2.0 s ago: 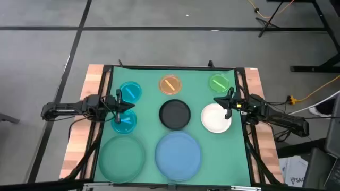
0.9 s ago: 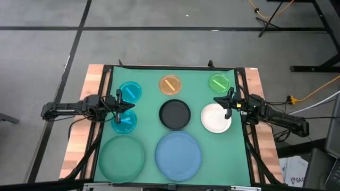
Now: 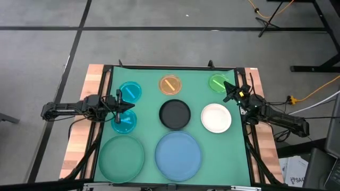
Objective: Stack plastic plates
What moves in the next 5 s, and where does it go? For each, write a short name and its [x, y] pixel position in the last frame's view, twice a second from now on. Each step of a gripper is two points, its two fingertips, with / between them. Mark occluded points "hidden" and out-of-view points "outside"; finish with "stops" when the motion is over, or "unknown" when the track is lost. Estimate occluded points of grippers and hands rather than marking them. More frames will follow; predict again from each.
robot's left gripper: [135, 106]/[135, 106] [135, 106]/[135, 106] [133, 103]/[133, 103] [131, 101]/[131, 101] [136, 101]/[136, 101] [136, 104]/[136, 104] [137, 106]/[136, 106] [137, 109]/[137, 109] [137, 109]/[137, 109] [135, 115]/[135, 115] [135, 116]/[135, 116]
robot's right gripper: [224, 82]/[224, 82] [224, 82]/[224, 82] [223, 83]/[223, 83] [216, 92]/[216, 92] [206, 93]/[206, 93] [192, 103]/[192, 103] [183, 115]/[183, 114] [167, 125]/[168, 119] [152, 133]/[153, 129] [145, 136]/[148, 131] [141, 139]/[144, 135]

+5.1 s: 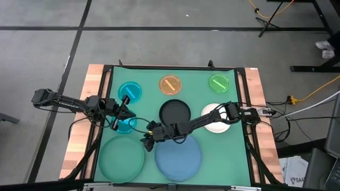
large green plate: [122, 159] [121, 160] [120, 161] [124, 162] [129, 165] [130, 167] [135, 166] [142, 165] [156, 158] [168, 154] [177, 153]
robot's right gripper: [140, 140]/[143, 136] [137, 144]/[140, 140] [137, 145]/[140, 141] [138, 142]/[138, 142] [138, 144]/[138, 144] [136, 144]/[136, 144] [140, 143]/[140, 143] [146, 140]/[146, 140] [158, 135]/[158, 135] [178, 129]/[178, 129] [188, 134]/[188, 134]

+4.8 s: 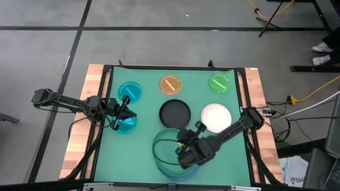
robot's left gripper: [136, 115]/[136, 115] [136, 115]/[136, 115] [137, 113]/[137, 113] [137, 113]/[137, 113] [137, 111]/[137, 111] [137, 109]/[137, 109] stops
robot's right gripper: [185, 132]/[185, 132] [191, 135]/[191, 135] [191, 137]/[191, 137] [190, 138]/[192, 137] [192, 133]/[195, 130] [191, 119]/[194, 116] [193, 111]/[197, 108] [191, 110]/[197, 106] [188, 109]/[192, 107] [187, 110]/[191, 108] [183, 106]/[187, 103]

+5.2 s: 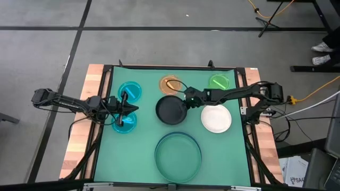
black plate: [171, 110] [171, 111] [171, 112] [170, 112] [170, 112] [170, 114] [171, 125] [175, 145] [176, 152] [177, 156] [177, 157]
robot's right gripper: [180, 104]/[183, 102] [182, 105]/[186, 103] [181, 107]/[184, 104] [181, 108]/[183, 107] [181, 105]/[181, 105] [180, 101]/[180, 101] [179, 115]/[179, 115] [181, 131]/[181, 131] [182, 139]/[182, 138] [183, 140]/[183, 140] [184, 144]/[185, 141]

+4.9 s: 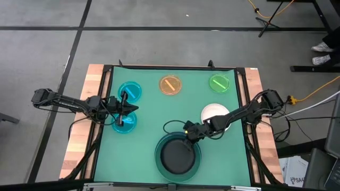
white plate: [216, 118] [216, 118] [216, 118] [216, 118] [216, 118] [216, 118] [216, 118] [216, 118] [216, 118] [212, 119] [206, 118]
robot's right gripper: [183, 142]/[184, 140] [190, 139]/[192, 136] [207, 124]/[210, 122] [215, 113]/[219, 111] [216, 105]/[220, 103] [216, 104]/[218, 101] [216, 105]/[218, 102] [215, 106]/[216, 102] [213, 106]/[214, 103] [213, 108]/[213, 108] [211, 106]/[211, 106]

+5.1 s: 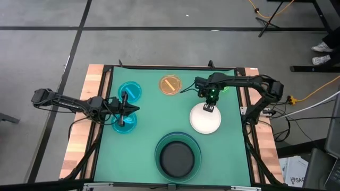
white plate: [205, 118] [198, 117] [184, 130] [178, 148] [178, 159] [176, 160] stops
robot's right gripper: [211, 106]/[211, 106] [206, 105]/[206, 105] [192, 117]/[192, 117] [183, 134]/[183, 134] [183, 145]/[183, 145] [183, 146]/[183, 146] [184, 150]/[185, 147] [184, 147]/[185, 145] [190, 125]/[191, 122] [203, 109]/[205, 107] [209, 98]/[212, 96]

